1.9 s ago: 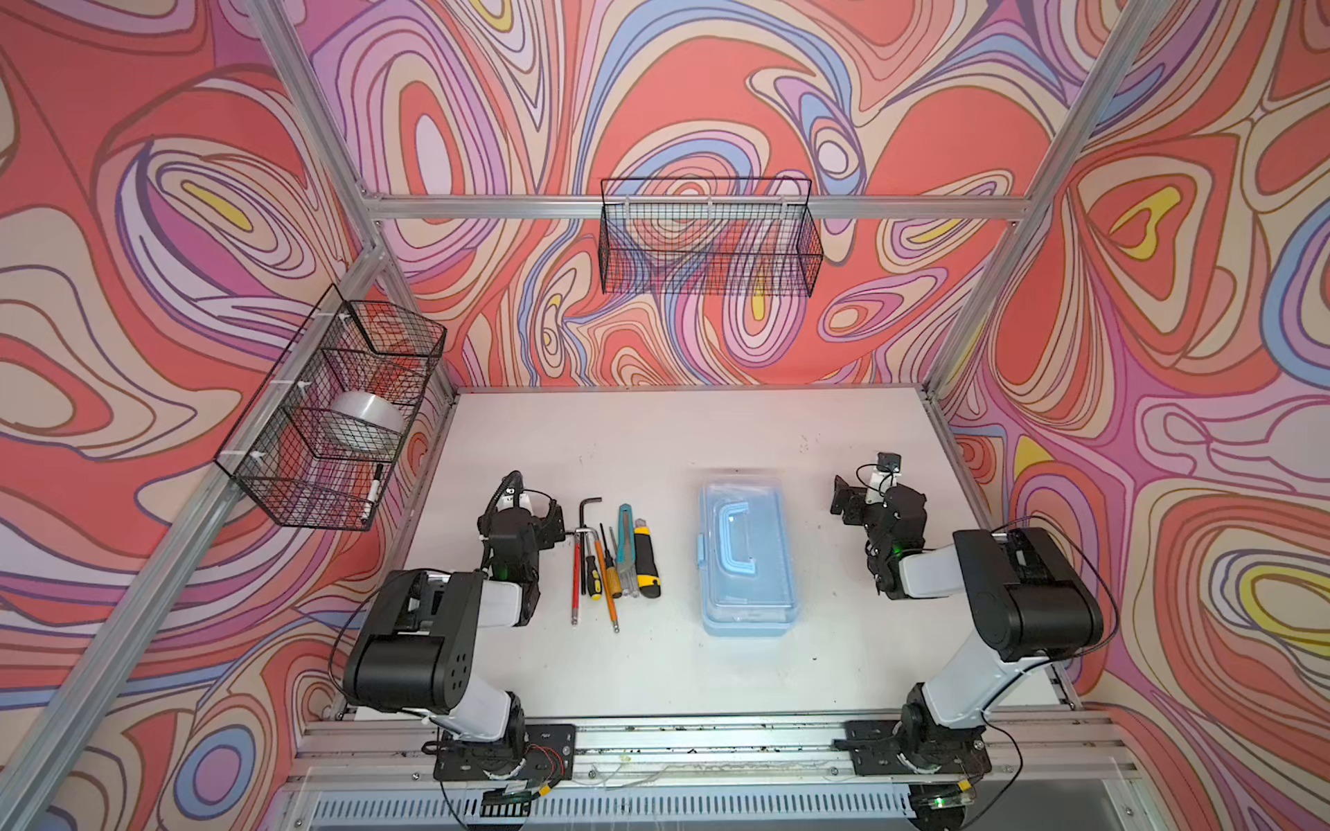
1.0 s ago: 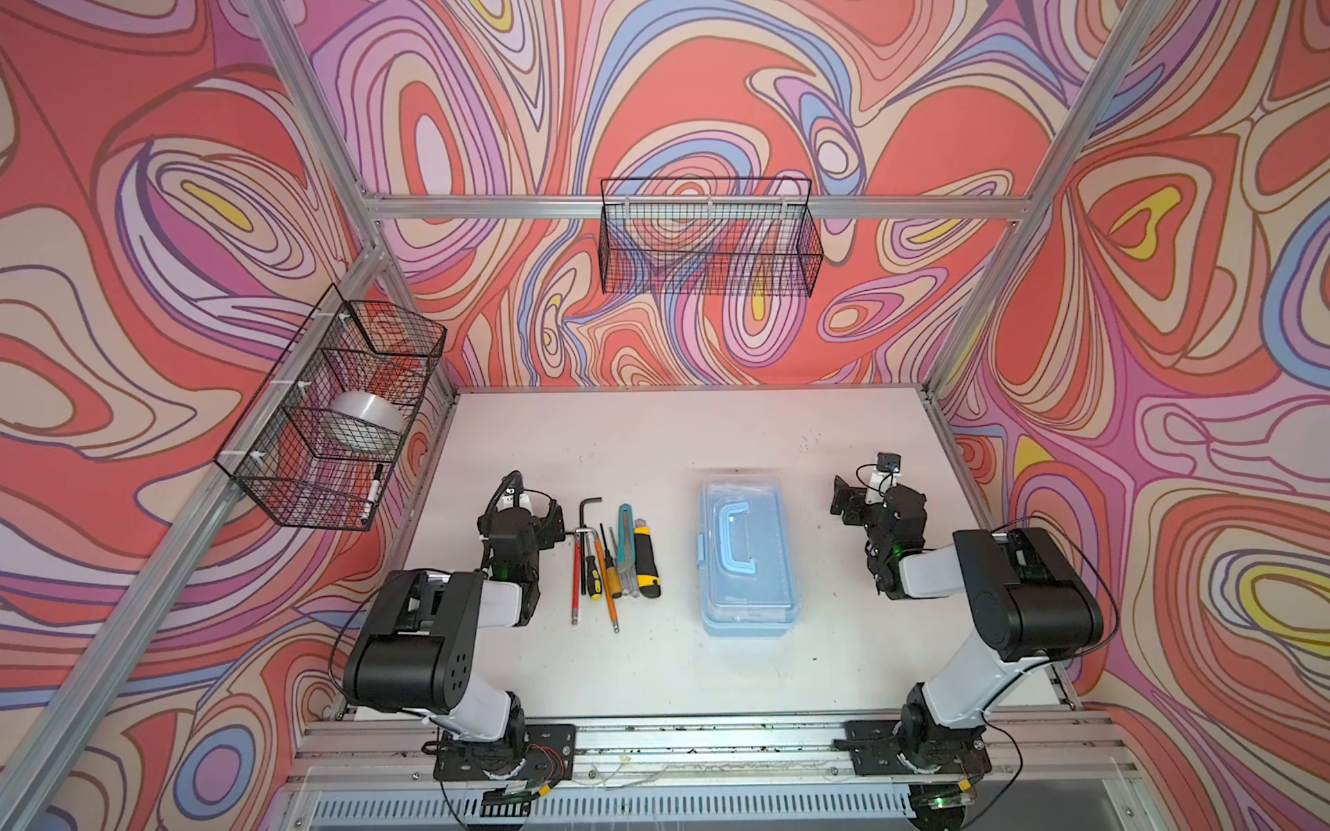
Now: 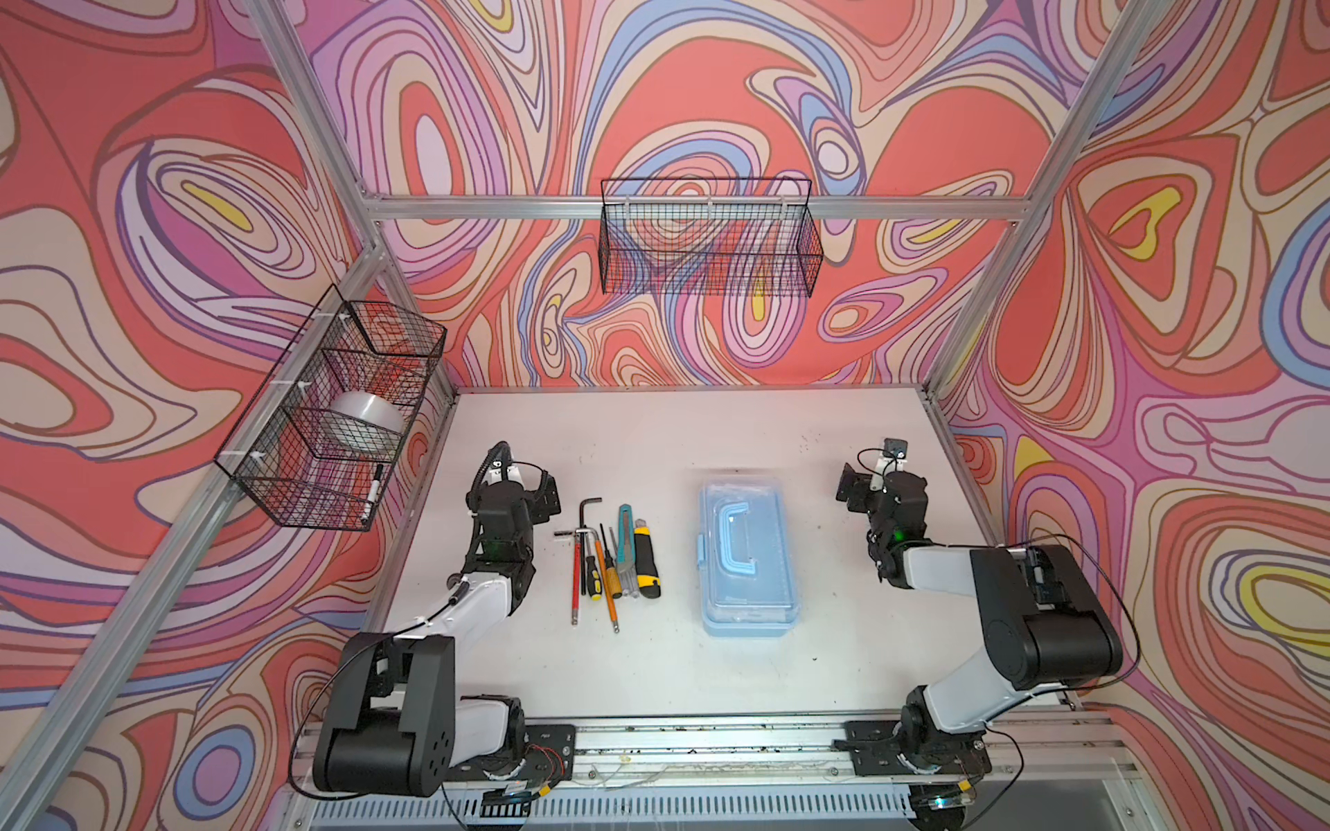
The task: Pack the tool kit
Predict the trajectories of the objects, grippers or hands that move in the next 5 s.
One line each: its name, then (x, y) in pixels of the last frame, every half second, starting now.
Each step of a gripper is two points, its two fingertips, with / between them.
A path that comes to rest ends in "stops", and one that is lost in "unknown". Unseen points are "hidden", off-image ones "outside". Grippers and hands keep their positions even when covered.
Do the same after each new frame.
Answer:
blue toolbox with clear lid: (746, 557) (746, 557) (746, 557) (746, 557) (748, 557) (748, 557) (751, 556) (756, 549) (751, 536) stops
robot's left gripper: (490, 483)/(543, 474) (538, 478)/(586, 466) (631, 512)/(672, 507) (662, 539)/(699, 536) (663, 552)/(701, 550) (665, 548)/(704, 546) (665, 548)/(704, 546) (669, 540)/(707, 539) (677, 523)/(708, 516) (698, 529)/(715, 516) (705, 528)/(715, 514)
robot's right gripper: (845, 465)/(893, 471) (828, 421)/(876, 433) (744, 476)/(768, 481) (716, 525)/(738, 532) (716, 534)/(737, 543) (706, 533)/(727, 543) (707, 533)/(722, 541) (731, 523)/(733, 525) (728, 505)/(730, 507) stops

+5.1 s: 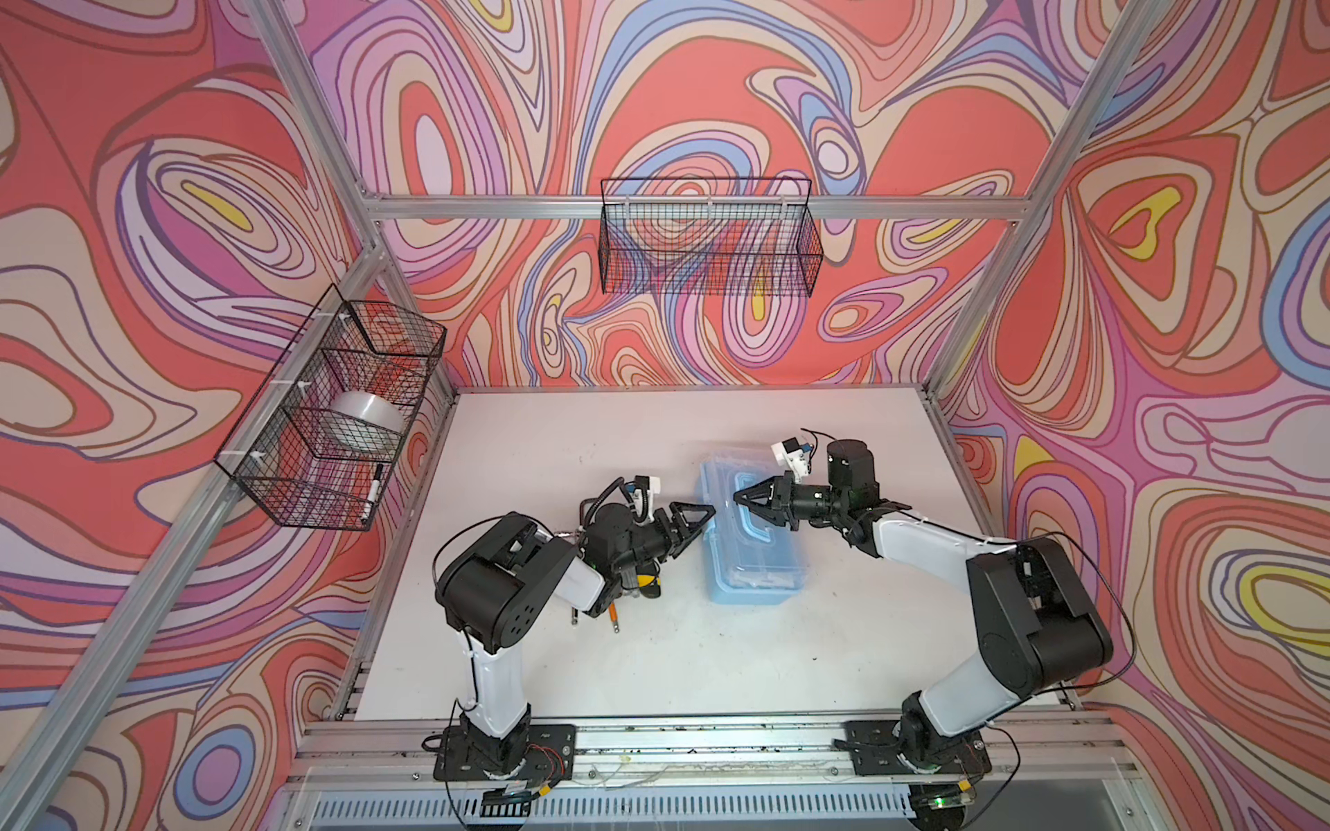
robot's left gripper: (705, 526)/(715, 512) (697, 521)/(705, 504) (694, 506)/(701, 491) (695, 516)/(703, 501) (700, 512)/(707, 498) (698, 509)/(706, 492) (697, 508)/(704, 490) (696, 500)/(702, 482) (688, 501)/(694, 483) (683, 496)/(694, 480) (689, 483)/(705, 466)
robot's right gripper: (735, 499)/(736, 501) (733, 491)/(734, 494) (733, 491)/(734, 494) (735, 489)/(735, 491) (737, 488)/(737, 491) (737, 487)/(737, 489) (736, 486)/(737, 489) (735, 487)/(735, 489) (734, 483)/(734, 485) (743, 477)/(745, 480) (739, 462)/(739, 465)

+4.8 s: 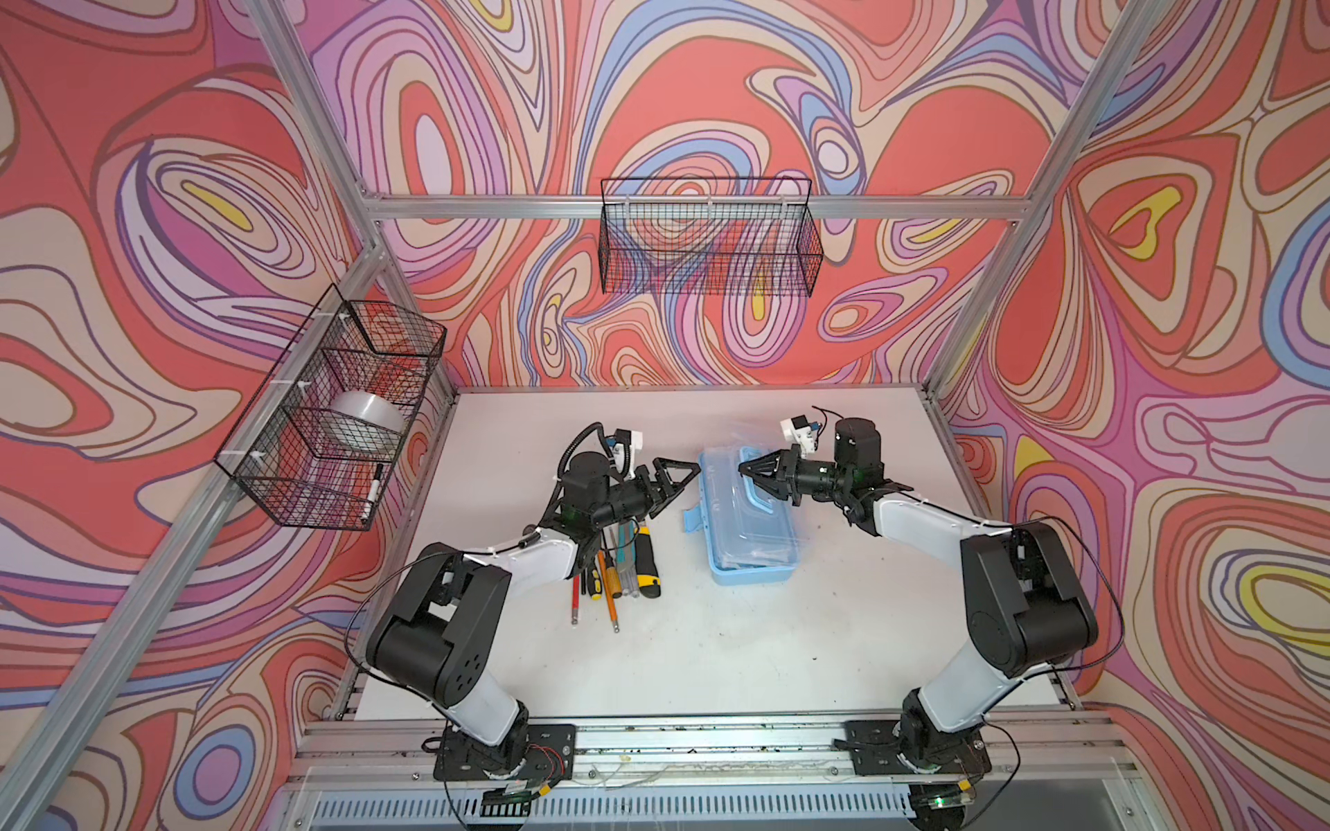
blue toolbox with clear lid: (746, 513) (734, 513) (739, 514) (745, 515) (755, 516) (768, 516) (778, 514) stops
robot's left gripper: (683, 486)/(698, 470) (701, 479)/(718, 462) (718, 474)/(735, 457) (733, 467)/(752, 451) (766, 453)/(786, 440) (791, 451)/(815, 439) (792, 441)/(824, 428) (718, 428)/(764, 425) (584, 496)/(627, 486) (592, 526)/(625, 517) (611, 532)/(643, 527)
robot's right gripper: (740, 468)/(741, 471) (737, 460)/(737, 464) (741, 471)/(742, 475) (754, 461)/(765, 476) (806, 461)/(831, 476) (830, 471)/(859, 486) (833, 470)/(863, 483) (815, 472)/(842, 484) (743, 495)/(765, 497) (728, 509)/(747, 509) (727, 514)/(747, 514)

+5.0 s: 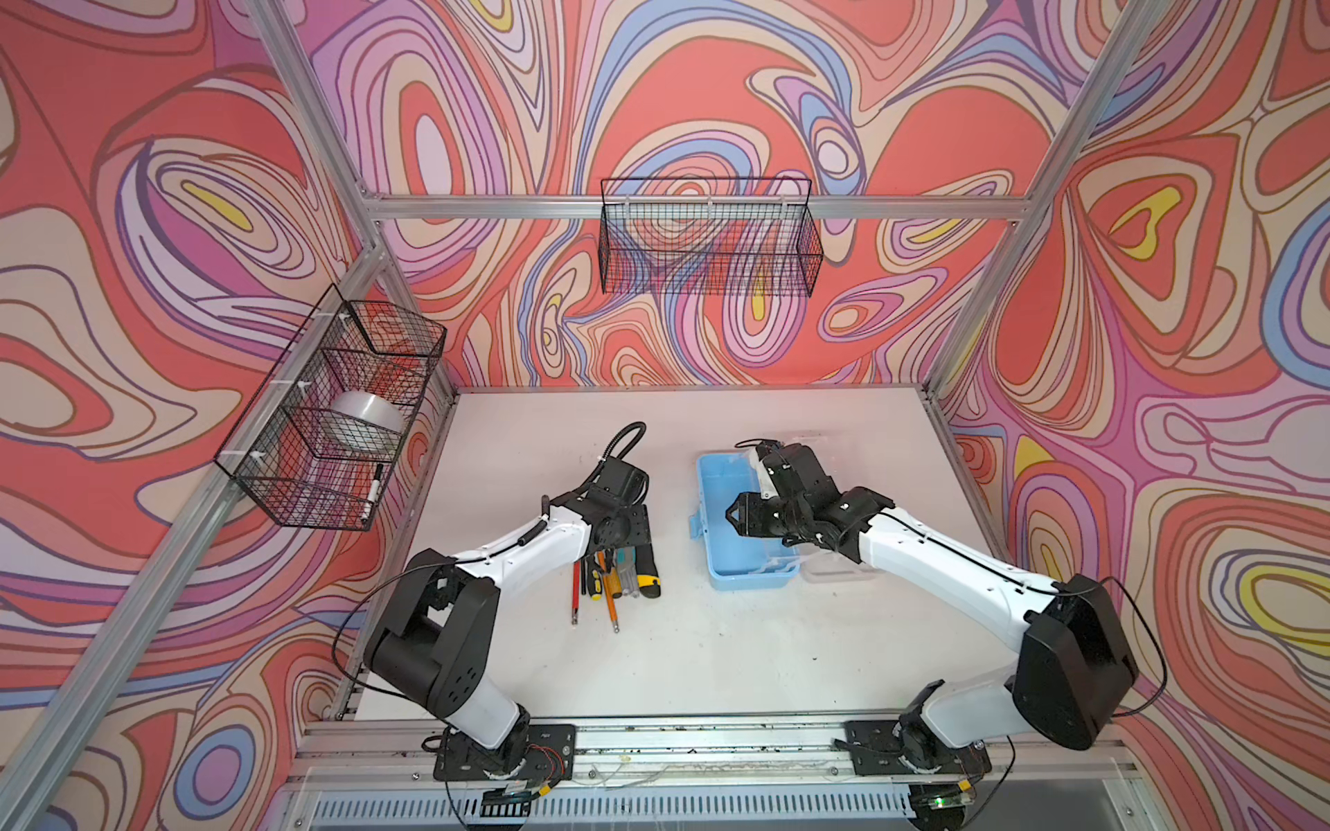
teal utility knife: (625, 540) (625, 540) (625, 540) (625, 540) (627, 540) (628, 540) (631, 531) (672, 521) (746, 515) (781, 510) (792, 505)
robot's left gripper: (611, 532)/(643, 527) (615, 530)/(638, 527) (615, 534)/(636, 532) (614, 535)/(632, 533) (615, 539)/(633, 537) (618, 537)/(632, 536) (619, 527)/(633, 525) (668, 509)/(682, 508) (755, 501)/(770, 499) (781, 499)/(795, 496) (780, 500)/(804, 494)
robot's right gripper: (727, 514)/(747, 514) (726, 516)/(745, 517) (725, 519)/(744, 519) (724, 521)/(743, 522) (724, 526)/(742, 526) (723, 526)/(741, 526) (726, 516)/(744, 517) (758, 490)/(778, 491) (795, 472)/(816, 475) (799, 482)/(821, 484) (797, 491)/(820, 493)

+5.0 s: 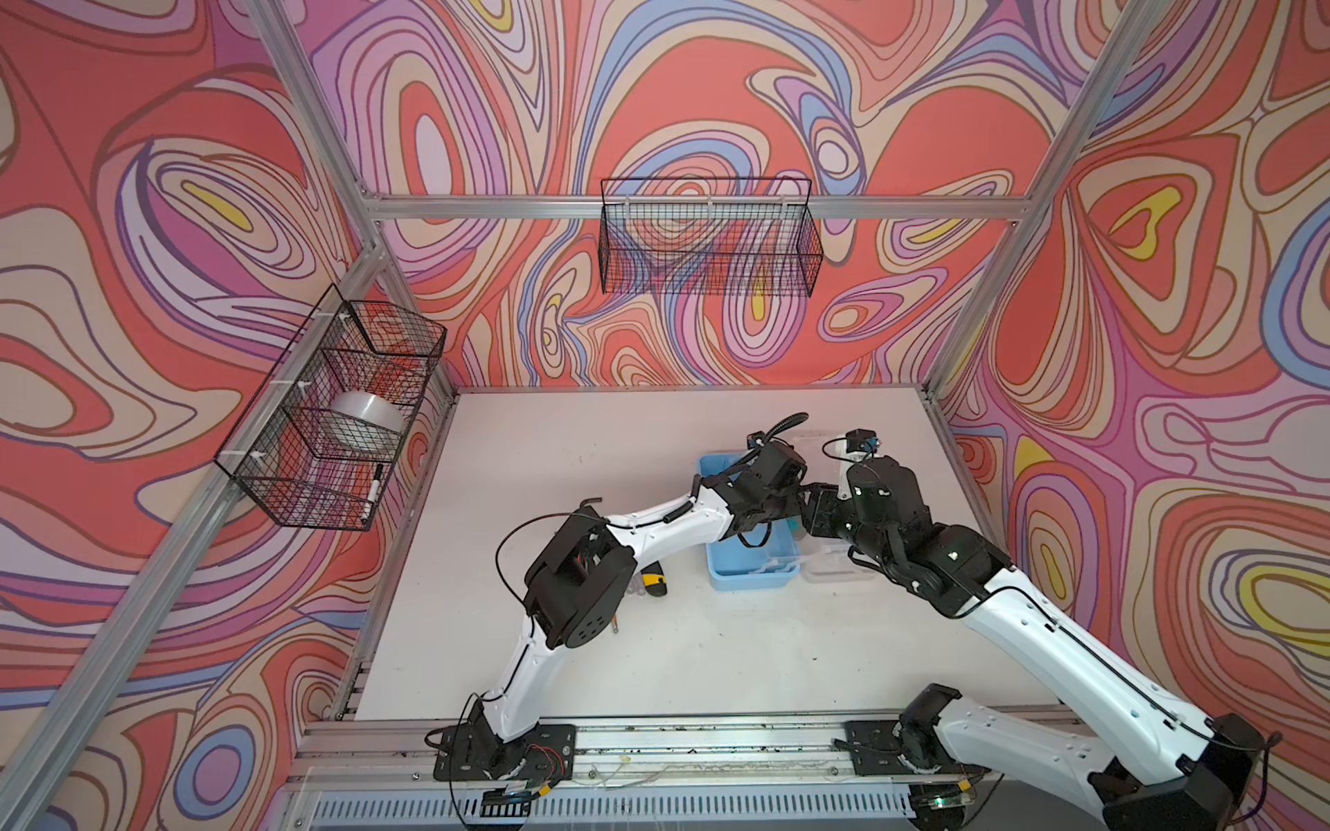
robot's left gripper: (780, 500)/(804, 494) (764, 487)/(803, 481) (696, 448)/(751, 453) (598, 518)/(654, 515) (553, 560)/(603, 545) (568, 565)/(589, 557) (571, 556)/(585, 551) stops
robot's right gripper: (797, 490)/(820, 493) (798, 485)/(822, 487) (749, 487)/(770, 486) (697, 512)/(719, 507) (659, 547)/(686, 539) (658, 553)/(678, 548) stops

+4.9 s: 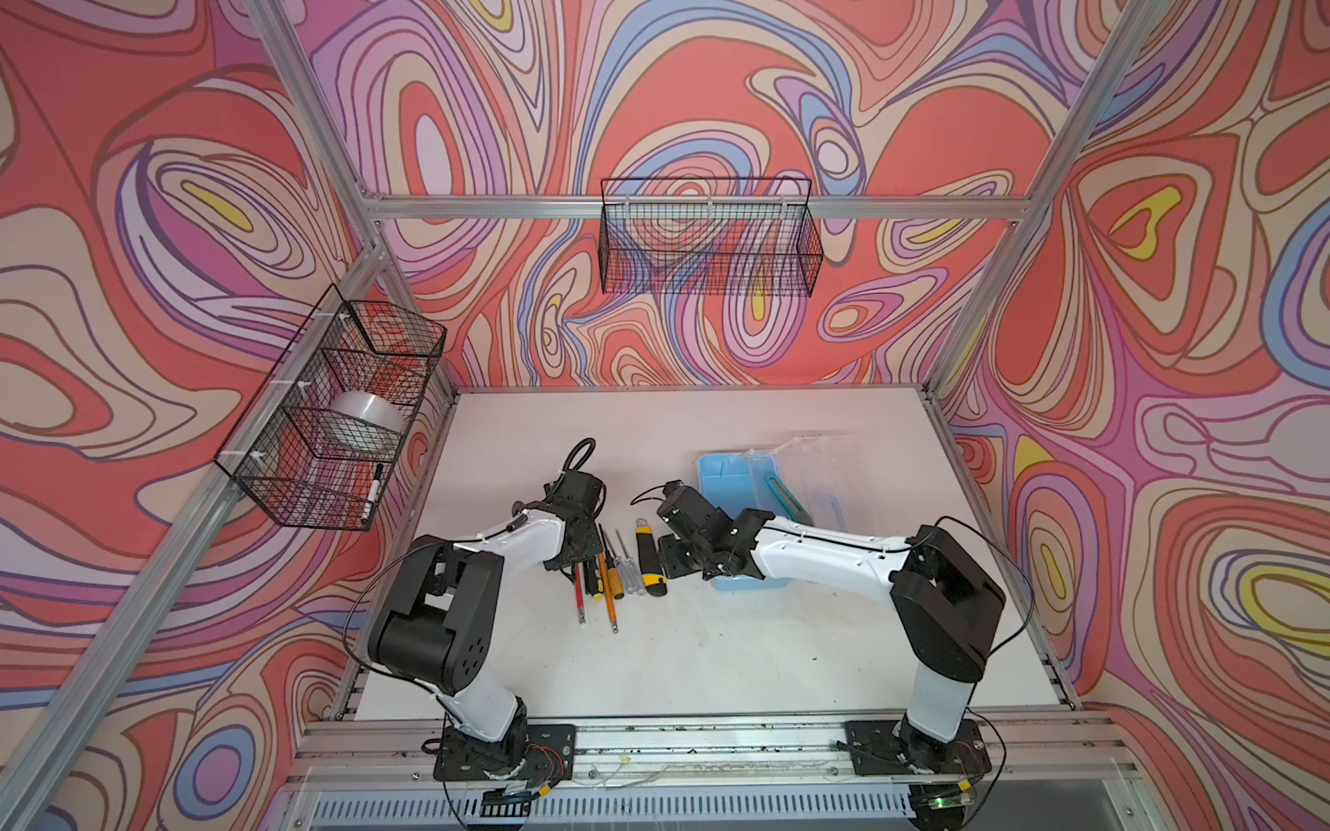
red hex key: (578, 575) (579, 574) (580, 580) (586, 573) (623, 558) (678, 536) (731, 514) (734, 527) stops
robot's left gripper: (570, 552)/(577, 550) (571, 552)/(575, 550) (569, 558)/(573, 557) (574, 543)/(578, 541) (611, 523)/(614, 522) (672, 503)/(675, 502) (720, 481)/(723, 480) (733, 497)/(736, 497) (731, 514)/(734, 514) (725, 508)/(746, 506) (692, 490)/(723, 489)
robot's right gripper: (659, 557)/(678, 552) (659, 557)/(678, 552) (662, 556)/(680, 552) (670, 548)/(688, 546) (688, 523)/(707, 522) (730, 502)/(749, 503) (747, 498)/(766, 500) (754, 505)/(774, 506) (752, 511)/(772, 513) (746, 503)/(766, 505) (736, 497)/(755, 498)

